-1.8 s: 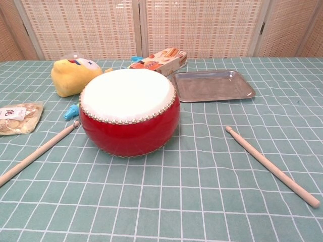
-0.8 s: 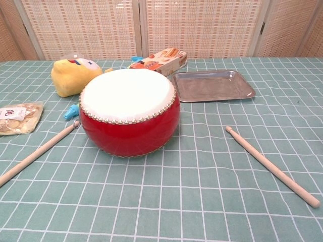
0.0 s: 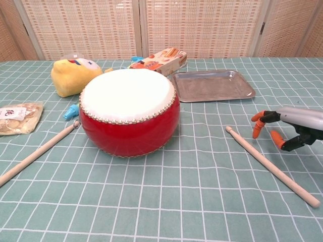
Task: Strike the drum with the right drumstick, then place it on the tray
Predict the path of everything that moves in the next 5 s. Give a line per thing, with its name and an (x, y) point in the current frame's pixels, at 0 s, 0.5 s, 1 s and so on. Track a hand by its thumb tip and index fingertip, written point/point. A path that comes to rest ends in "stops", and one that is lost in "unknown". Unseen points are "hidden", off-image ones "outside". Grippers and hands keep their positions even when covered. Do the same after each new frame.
wooden drumstick: (273, 167) (260, 165) (248, 163) (248, 163) (247, 163) (246, 144) (252, 109) (262, 81) (269, 90) (271, 98) (282, 105)
five-fingered robot hand: (273, 132)/(255, 137) (249, 145)/(232, 145) (242, 162)/(225, 145) (239, 166)/(227, 146) (224, 165)/(218, 152) (227, 146)/(224, 134) (245, 105)/(243, 97) (266, 67)/(264, 63) (274, 74)/(271, 73) (273, 83)/(270, 80) (269, 96)/(263, 91)

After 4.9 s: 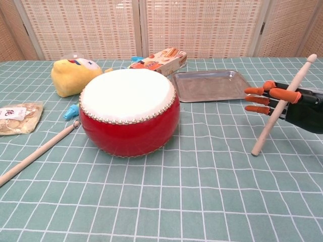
wooden drumstick: (283, 105) (279, 103) (270, 103) (259, 108) (255, 111) (259, 94) (251, 65) (194, 50) (183, 62) (183, 56) (190, 62)
five-fingered robot hand: (271, 92)/(265, 88) (259, 111)/(251, 103) (245, 126)/(246, 119) (237, 131)/(254, 127) (234, 129)/(265, 125) (238, 110)/(270, 111) (239, 83)/(269, 81) (203, 60)/(218, 54) (188, 71)/(199, 66) (185, 64)/(197, 58) (192, 69)/(204, 64)

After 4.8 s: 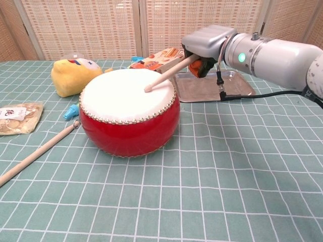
wooden drumstick: (188, 62) (194, 63) (188, 48) (187, 50) (189, 62) (214, 44) (238, 62) (227, 72) (222, 85) (221, 73) (222, 73)
five-fingered robot hand: (190, 68)/(201, 63) (196, 71)/(207, 66) (190, 57)/(203, 52) (190, 57)/(202, 53) (191, 69)/(203, 64) (214, 52)/(227, 49) (242, 72)/(252, 67) (233, 82)/(238, 75) (226, 87)/(227, 76) (225, 84)/(225, 71) outside

